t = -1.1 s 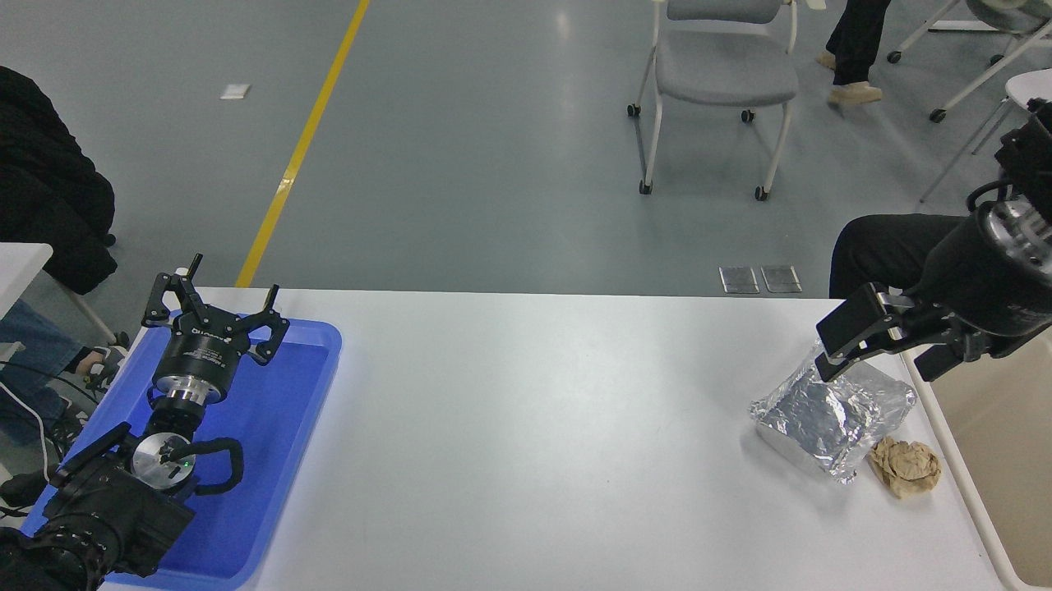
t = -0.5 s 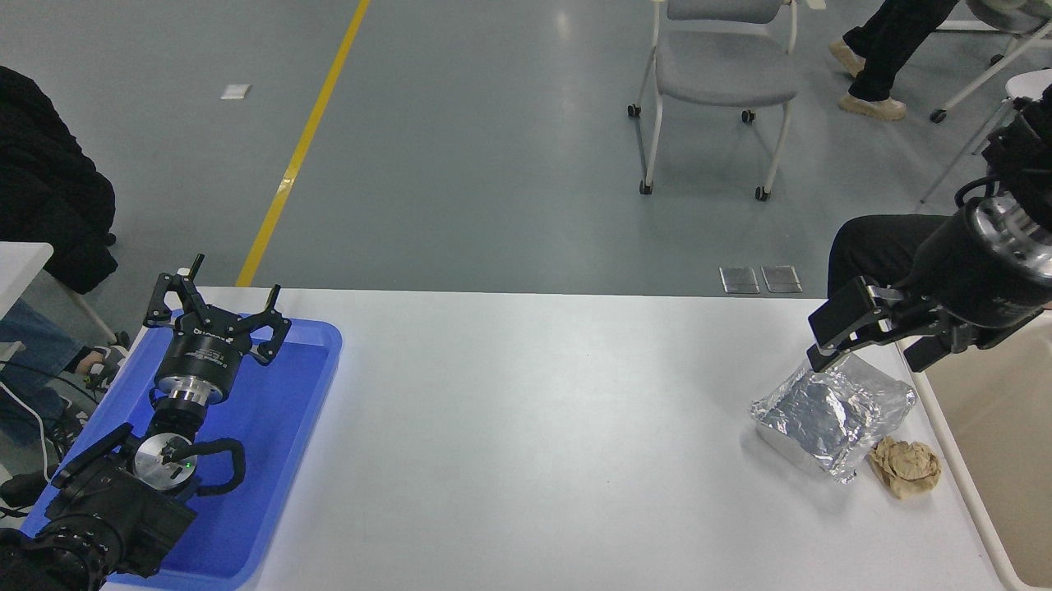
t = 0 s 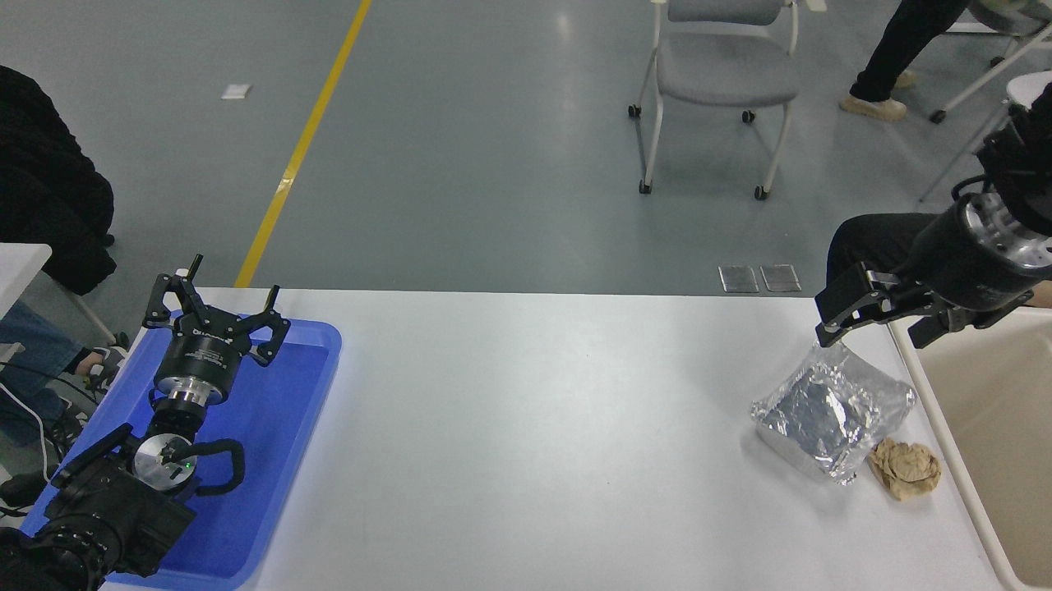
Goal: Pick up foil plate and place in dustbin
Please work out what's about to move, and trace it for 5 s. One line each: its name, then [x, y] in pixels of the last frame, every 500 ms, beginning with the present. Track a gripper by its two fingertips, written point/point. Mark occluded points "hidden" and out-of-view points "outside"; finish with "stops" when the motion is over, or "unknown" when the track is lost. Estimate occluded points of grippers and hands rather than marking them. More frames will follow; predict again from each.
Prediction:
foil plate: [832, 410] [832, 410] [832, 410] [832, 410] [832, 410] [832, 410] [829, 408] [815, 402] [799, 382] [820, 323] [868, 248]
robot's right gripper: [832, 340]/[919, 341] [829, 339]/[906, 340] [842, 378]/[914, 376] [853, 399]/[925, 398] [857, 412]/[928, 413] [851, 425]/[921, 427] [861, 431]/[901, 433] [853, 433]/[853, 433] [833, 409]/[833, 409] [871, 337]/[871, 337] [930, 253]/[930, 253]

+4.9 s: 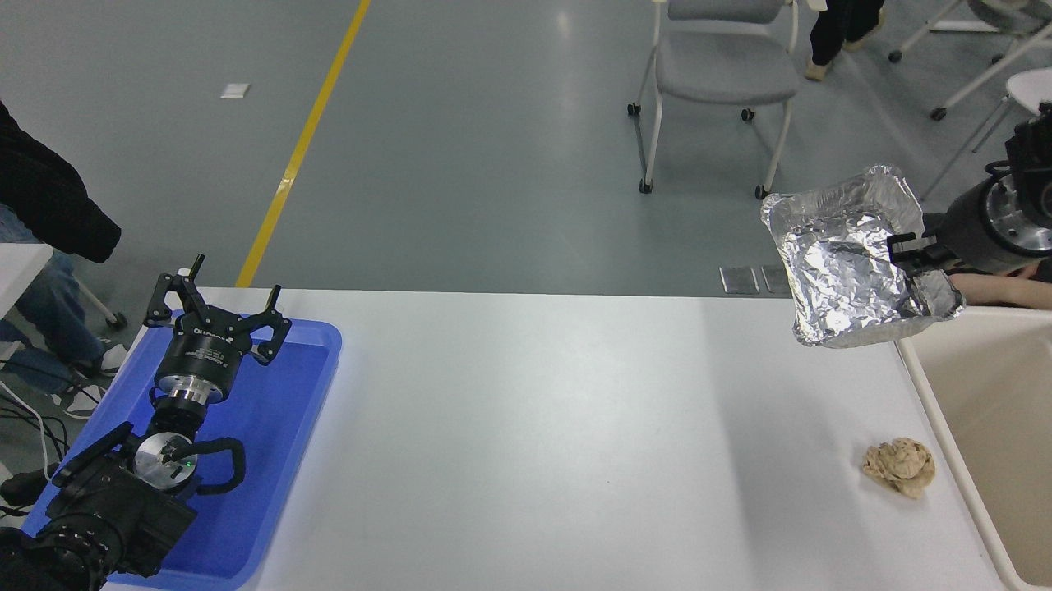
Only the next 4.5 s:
foil plate: [858, 258] [917, 222] [1024, 246] [1048, 368] [1046, 427] [1037, 415] hidden hidden hidden hidden
robot's right gripper: [920, 266]/[920, 266] [971, 226]/[971, 226] outside outside outside outside outside [942, 342]/[1023, 338] [804, 333]/[876, 319] [743, 318]/[822, 306]

